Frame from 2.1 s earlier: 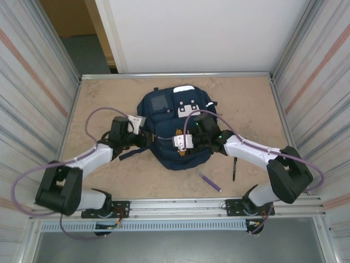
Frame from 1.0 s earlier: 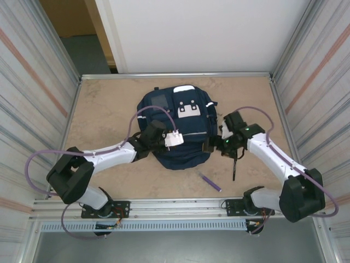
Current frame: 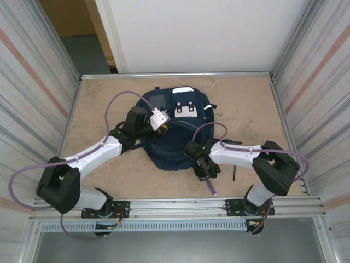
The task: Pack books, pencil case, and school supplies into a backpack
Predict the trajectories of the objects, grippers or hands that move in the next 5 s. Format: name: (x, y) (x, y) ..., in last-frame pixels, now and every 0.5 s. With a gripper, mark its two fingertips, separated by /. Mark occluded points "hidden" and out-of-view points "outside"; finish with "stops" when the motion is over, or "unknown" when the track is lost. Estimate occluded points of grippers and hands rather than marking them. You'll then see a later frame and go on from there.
purple marker: (209, 184) (211, 167) hidden hidden hidden (180, 125) (180, 125) (180, 125) (188, 124) hidden hidden
black pen: (235, 168) (235, 168) (235, 168) (235, 168) (235, 168) (232, 167) (225, 161) (211, 145) (203, 142) hidden hidden
robot's left gripper: (167, 126)/(168, 126) (166, 125)/(167, 126) (169, 122)/(170, 123) (169, 123)/(169, 123) (169, 124)/(169, 125) (169, 126)/(169, 126) (169, 127)/(169, 127) (170, 125)/(171, 125) (176, 126)/(177, 126) (183, 129)/(183, 129) (178, 125)/(181, 126)
robot's right gripper: (204, 177)/(208, 175) (207, 158)/(210, 157) (179, 139)/(180, 136) (175, 134)/(177, 125) (210, 136)/(221, 135) (228, 168)/(238, 172) (227, 167)/(228, 167) (211, 144)/(212, 144) (198, 144)/(198, 144) (187, 129)/(192, 136) (214, 129)/(220, 136)

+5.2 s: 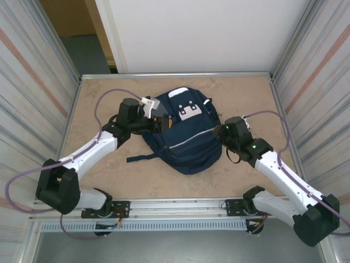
navy blue backpack: (182, 130) (182, 130) (184, 128) (171, 125) (170, 125) (171, 126) (170, 125) (171, 124) (171, 123) stops
robot's left gripper: (167, 121)/(173, 123) (162, 139)/(169, 138) (170, 139)/(173, 139) (168, 141)/(168, 141) (169, 139)/(169, 139) (170, 138)/(171, 138) (171, 137)/(171, 137) (171, 134)/(171, 134) (173, 132)/(173, 132) (170, 130)/(170, 130) (169, 130)/(169, 129)
robot's right gripper: (218, 130)/(226, 136) (210, 132)/(221, 138) (210, 136)/(214, 138) (199, 115)/(204, 117) (203, 128)/(213, 132) (175, 146)/(181, 146) (176, 145)/(180, 145) (174, 147)/(181, 147) (175, 142)/(178, 142) (181, 141)/(181, 141) (194, 139)/(194, 139)

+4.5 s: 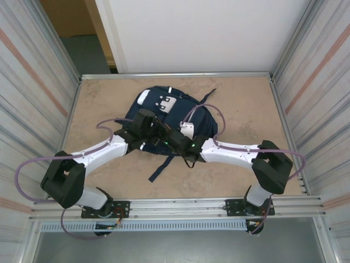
navy blue backpack: (171, 121) (171, 121) (166, 120) (164, 115) (161, 110) (161, 110) (161, 110) (161, 111) (160, 113) (161, 116) (162, 119)
robot's left gripper: (170, 130)/(170, 130) (169, 130)/(169, 129) (164, 129)/(164, 128) (154, 118)/(156, 115) (153, 129)/(158, 122) (159, 132)/(164, 126) (158, 130)/(162, 125) (162, 126)/(164, 124) (157, 125)/(158, 125) (142, 124)/(143, 123) (129, 118)/(134, 113)
robot's right gripper: (181, 141)/(181, 141) (194, 139)/(194, 139) (192, 138)/(192, 138) (172, 137)/(172, 137) (181, 128)/(189, 127) (173, 132)/(179, 129) (177, 130)/(177, 130) (175, 127)/(175, 127) (181, 126)/(181, 126) (186, 123)/(186, 123) (166, 141)/(166, 141)

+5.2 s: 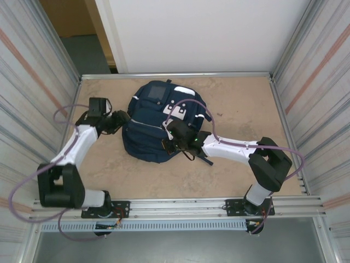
navy blue backpack: (163, 121) (162, 121) (164, 121) (164, 119) (164, 117) (169, 116) (177, 117) stops
robot's left gripper: (123, 124)/(129, 118) (139, 135)/(145, 128) (144, 131)/(144, 131) (150, 127)/(150, 127) (141, 125)/(142, 124) (147, 128)/(151, 125) (167, 132)/(179, 125) (130, 115)/(149, 119) (115, 120)/(133, 123) (115, 120)/(133, 123) (110, 122)/(127, 123)
robot's right gripper: (165, 141)/(165, 141) (160, 142)/(160, 142) (164, 144)/(164, 144) (181, 135)/(181, 135) (174, 134)/(174, 134) (185, 125)/(191, 122) (237, 103)/(258, 108) (235, 128)/(254, 132) (236, 126)/(254, 128) (235, 122)/(253, 124) (235, 122)/(253, 124)

